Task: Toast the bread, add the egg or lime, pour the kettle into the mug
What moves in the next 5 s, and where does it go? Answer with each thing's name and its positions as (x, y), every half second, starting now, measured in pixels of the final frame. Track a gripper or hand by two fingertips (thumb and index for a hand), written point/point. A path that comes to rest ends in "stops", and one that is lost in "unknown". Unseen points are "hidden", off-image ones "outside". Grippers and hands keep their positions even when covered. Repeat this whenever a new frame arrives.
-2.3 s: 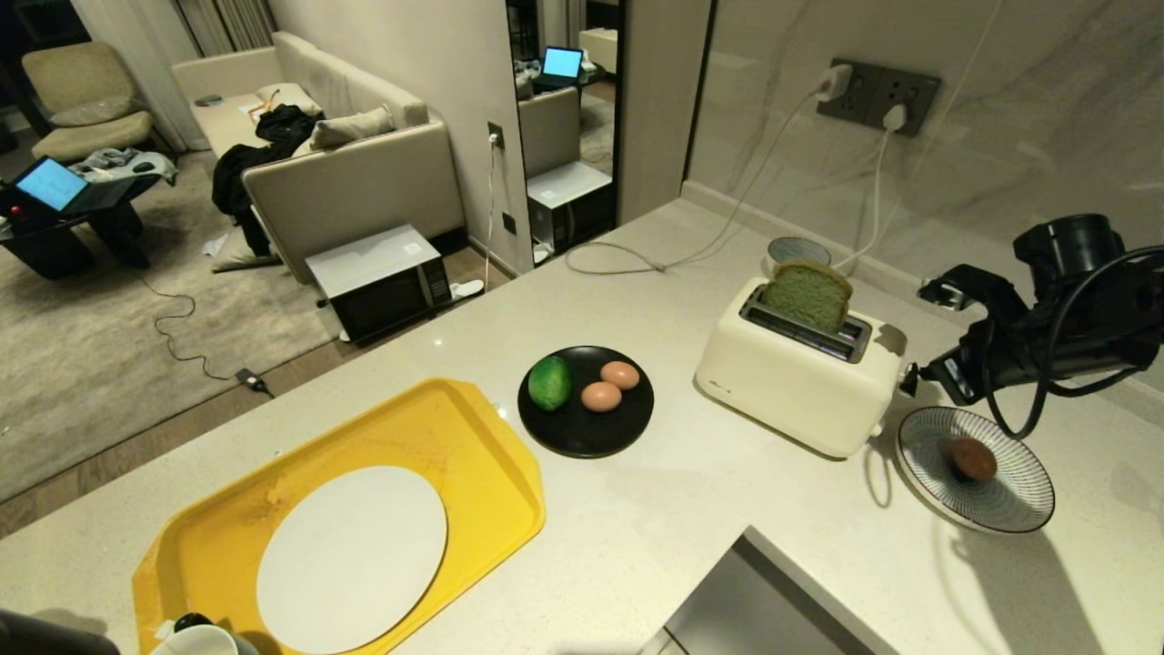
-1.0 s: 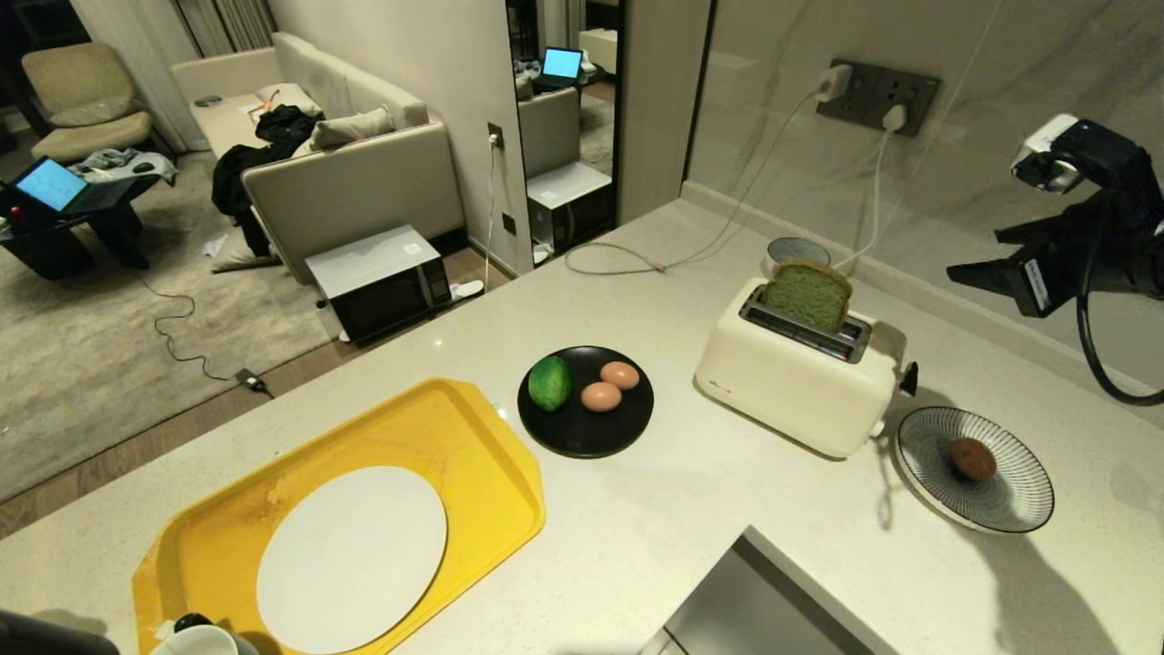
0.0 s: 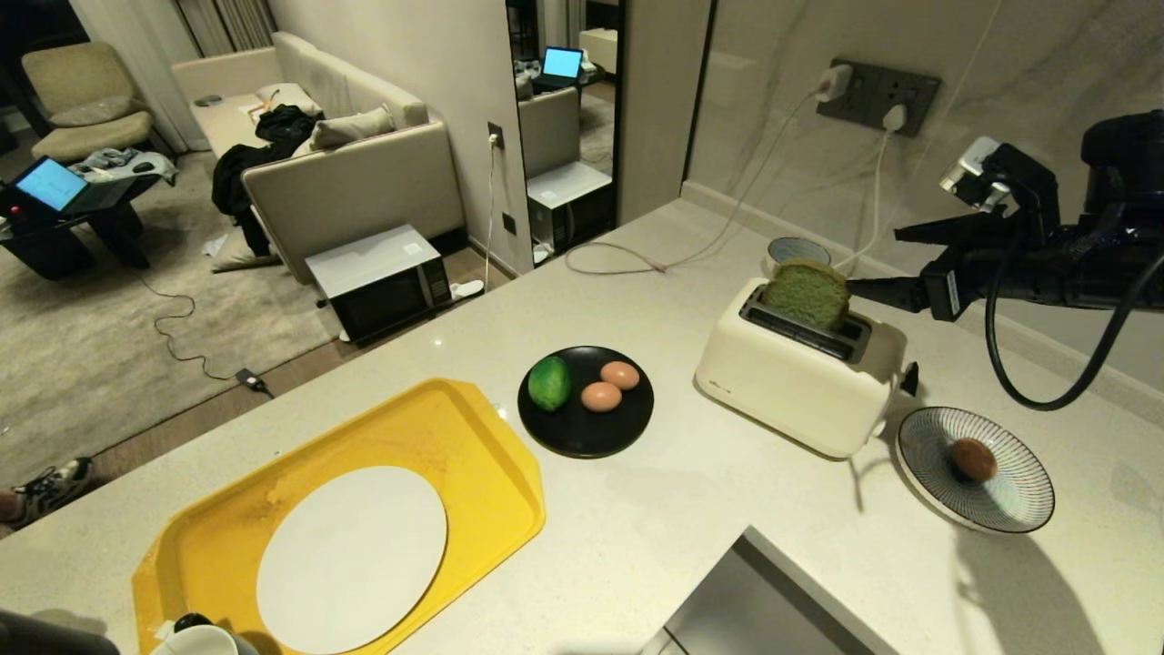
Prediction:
green bread slice: (802, 313) (802, 313) (802, 313) (802, 313) (802, 313) (805, 306) (823, 290) (864, 261) (907, 260) (953, 269) (980, 268)
hand on the left: outside outside outside (160, 318)/(164, 335) (275, 315)/(280, 327) (387, 311)/(396, 324) (428, 303)/(426, 316) (483, 278)/(478, 293) (548, 242)/(546, 255) (658, 187)/(661, 197) (655, 166)/(659, 178)
hand on the right: outside (36, 222)/(29, 235) (145, 208)/(144, 221) (282, 190)/(287, 203) (391, 189)/(402, 200) (514, 199)/(525, 212) (638, 199)/(662, 205) (668, 220)/(698, 224) (664, 222)/(688, 229) (767, 211)/(781, 223) (767, 212)/(774, 228)
robot's right gripper: (853, 287)/(901, 239) (835, 292)/(886, 244) (813, 304)/(860, 257) (793, 303)/(839, 258) (801, 297)/(826, 272) (818, 278)/(820, 276) (838, 258)/(840, 255) (878, 231)/(881, 228) (930, 225)/(934, 222) (983, 236)/(987, 233) (1014, 223)/(1018, 220)

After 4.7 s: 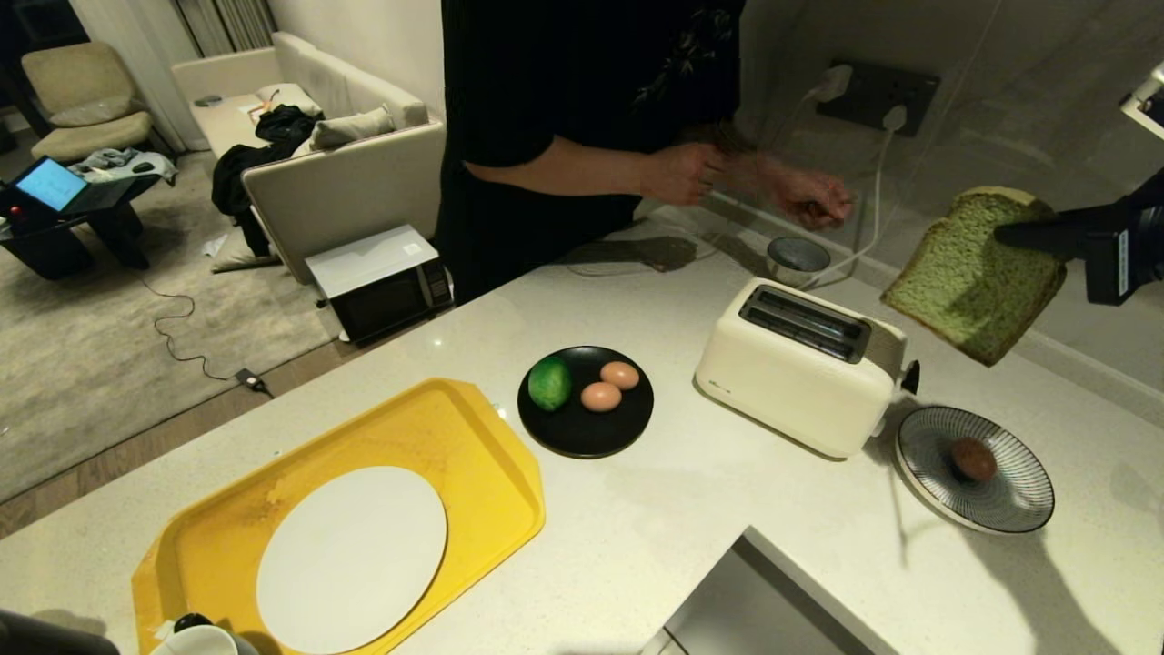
green bread slice: (975, 273) (979, 265) (971, 259) (945, 262) (908, 291) (871, 320) (831, 351) (778, 388) (724, 418) (696, 450) (688, 470)
hand on the left: (717, 158)/(722, 167) (605, 172)/(607, 186) (509, 176)/(509, 193) (498, 119)/(498, 136) (513, 134)/(512, 148) (529, 149)/(526, 160) (538, 159)/(535, 169) (511, 141)/(507, 150) outside (358, 113)/(357, 124) (332, 129)/(329, 141)
hand on the right: (835, 206)/(844, 218) (676, 204)/(683, 219) (507, 181)/(513, 196) (491, 126)/(498, 146) outside outside outside outside (449, 131)/(453, 142) (455, 130)/(460, 141) (441, 136)/(448, 147)
robot's right gripper: (1003, 236)/(1007, 233) (1013, 226)/(1018, 223) (998, 218)/(1003, 215) (974, 223)/(978, 220) (965, 242)/(969, 239) (925, 275)/(929, 271) (839, 317)/(843, 314) (773, 355)/(777, 353) (722, 378)/(726, 375) (685, 416)/(689, 413) (686, 445)/(690, 441)

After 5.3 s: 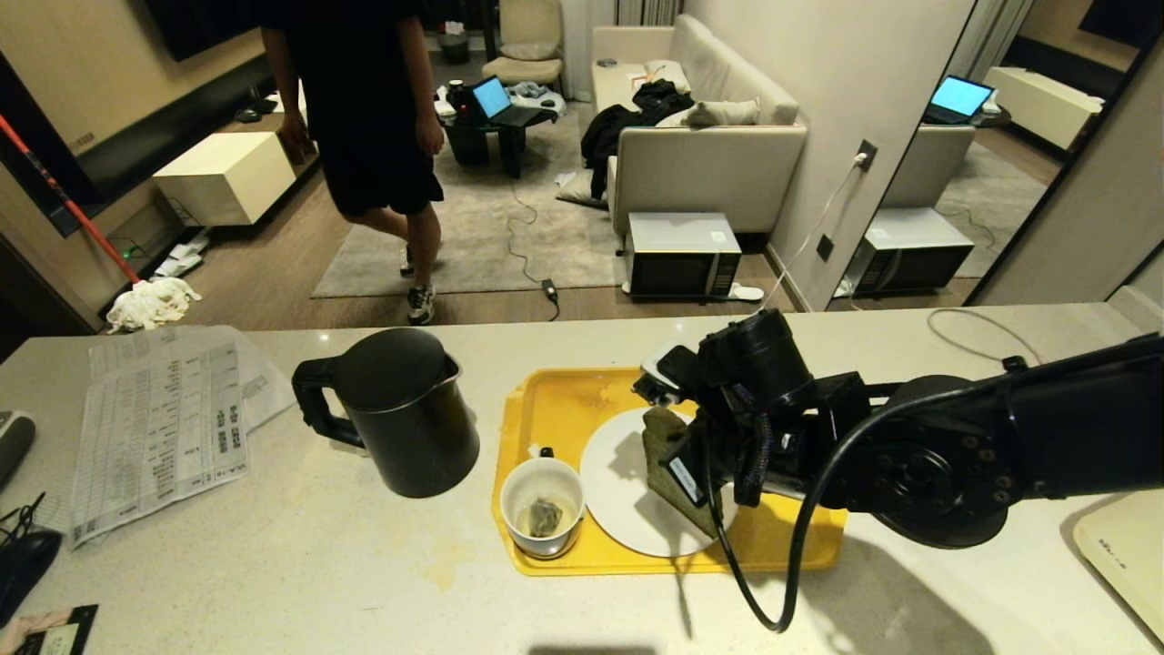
green bread slice: (684, 473) (687, 463) (687, 455) (687, 450) (687, 446) (686, 441) (676, 436) (667, 431) stops
hand on the left: (306, 146)/(302, 158) (265, 158)/(263, 170) (219, 170)/(217, 181) (209, 177)/(207, 188) (224, 178)/(221, 189) (237, 178)/(233, 189) stops
hand on the right: (422, 144)/(431, 155) (376, 151)/(385, 163) (339, 143)/(350, 156) (330, 136)/(339, 149) (345, 129)/(353, 142) (355, 122)/(362, 134) (348, 111)/(356, 124) (341, 94)/(349, 106) (335, 0)/(346, 5) outside outside
robot's right gripper: (679, 440)/(683, 437) (674, 442)/(677, 439) (675, 434)/(679, 431) (666, 441)/(684, 425) (644, 425)/(689, 389) (635, 426)/(688, 382) (626, 398)/(683, 350) (647, 366)/(713, 317) (796, 359)/(874, 306) (946, 363)/(1044, 313) (999, 360)/(1110, 315)

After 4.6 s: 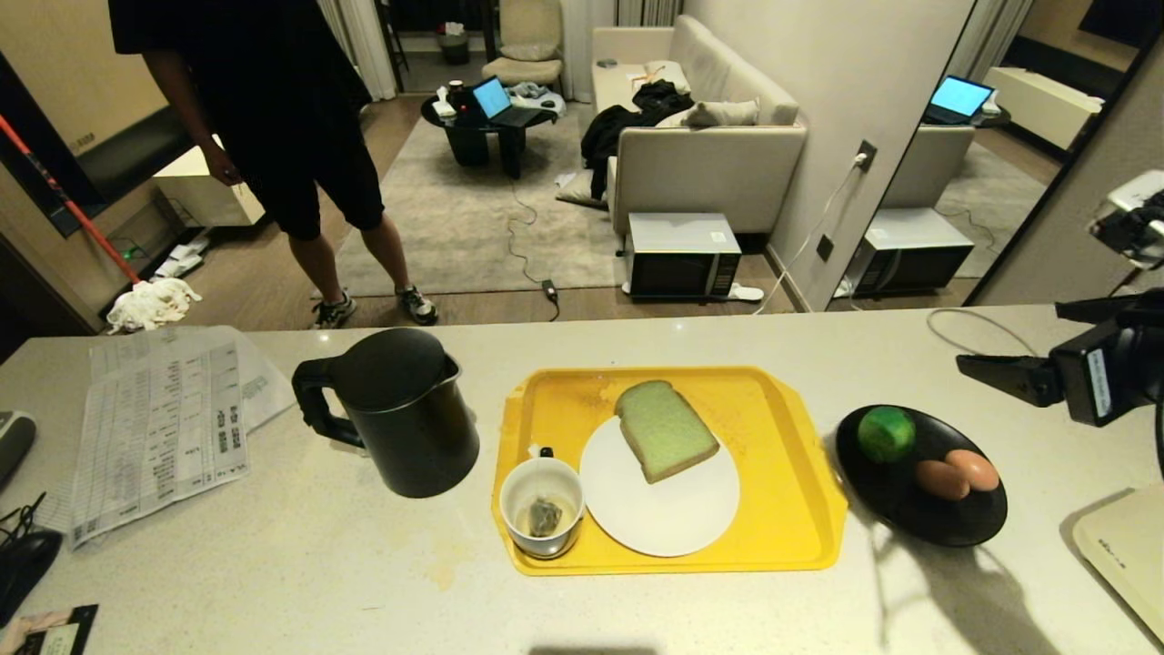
hand on the left: (240, 175)/(235, 184) (238, 174)/(232, 185) (236, 173)/(231, 184) (236, 173)/(230, 184) (234, 174)/(229, 185) (234, 176)/(229, 186) (230, 178)/(226, 188) (220, 178)/(216, 190) (203, 183)/(198, 195) (202, 183)/(197, 194) (257, 161)/(251, 172)
robot's right gripper: (961, 363)/(1063, 314) (1004, 356)/(1118, 313) (1037, 355)/(1157, 316) (1045, 349)/(1152, 316) (1093, 338)/(1107, 333) (1099, 339)/(1101, 338) (1103, 352)/(1105, 351) (1125, 407)/(1127, 406) outside outside outside

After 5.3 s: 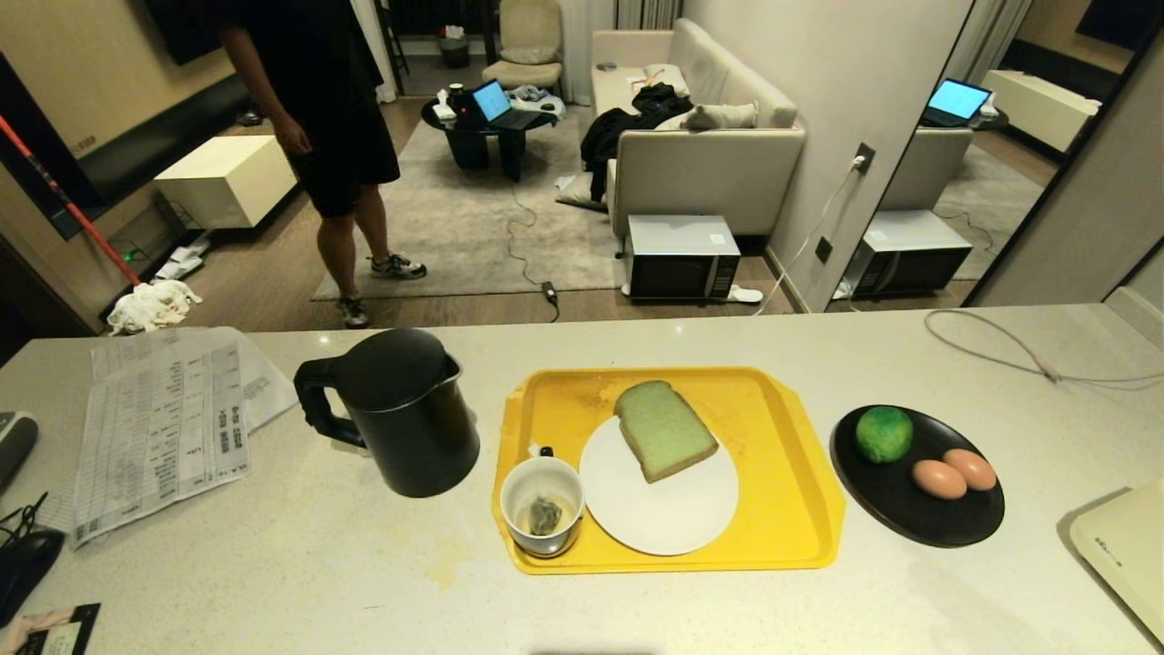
green bread slice: (667, 431) (667, 431) (667, 431) (667, 431) (667, 431) (667, 431) (667, 431) (666, 433) (664, 437) (662, 438) (627, 435)
hand on the left: (309, 146)/(304, 156) (384, 132)/(379, 144) (447, 127)/(442, 139) (455, 124)/(450, 136) (516, 112)/(510, 123) (595, 106)/(589, 118) (646, 100)/(640, 111) outside outside outside outside
hand on the right: outside outside outside outside outside outside outside (514, 86)/(511, 95) (578, 115)/(586, 124) (616, 140)/(620, 151) (577, 139)/(581, 150)

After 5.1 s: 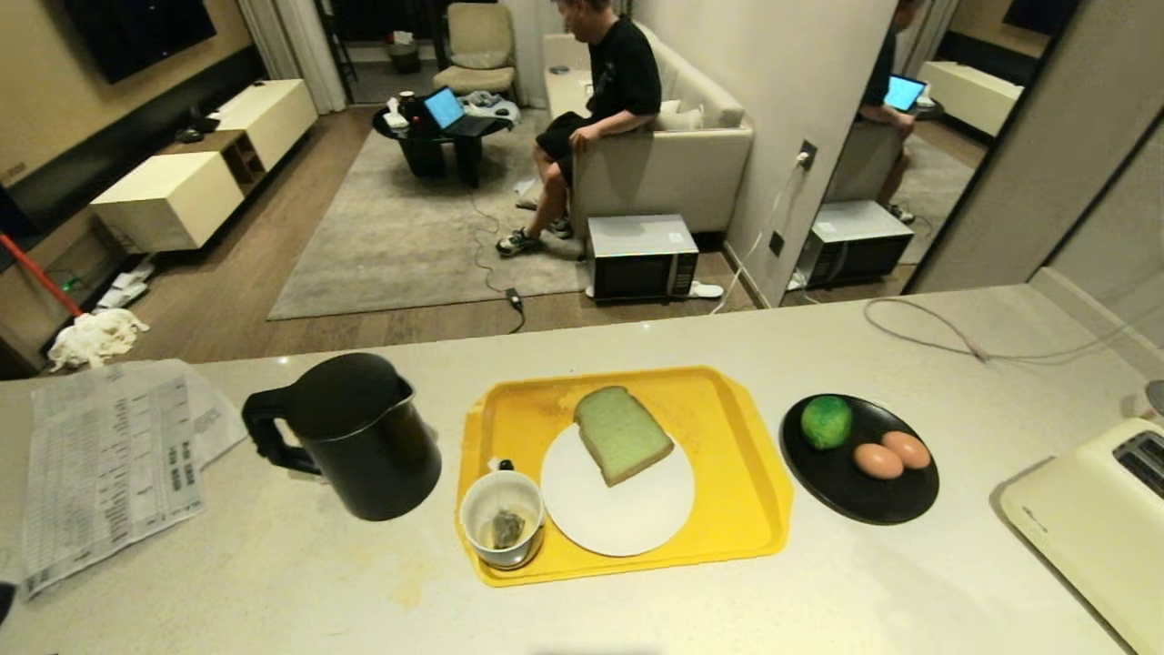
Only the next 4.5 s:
green bread slice: (622, 435) (492, 455) (396, 486) (371, 499) (368, 500) (329, 522) (284, 548) stops
hand on the left: outside outside (325, 96)/(313, 98) (322, 57)/(312, 51) (352, 16)/(345, 10) (328, 29)/(329, 24) (286, 51)/(295, 47) outside outside outside
hand on the right: (571, 138)/(575, 149) (473, 142)/(477, 153) outside (366, 27)/(371, 19) (376, 5)/(384, 2) outside outside outside outside outside

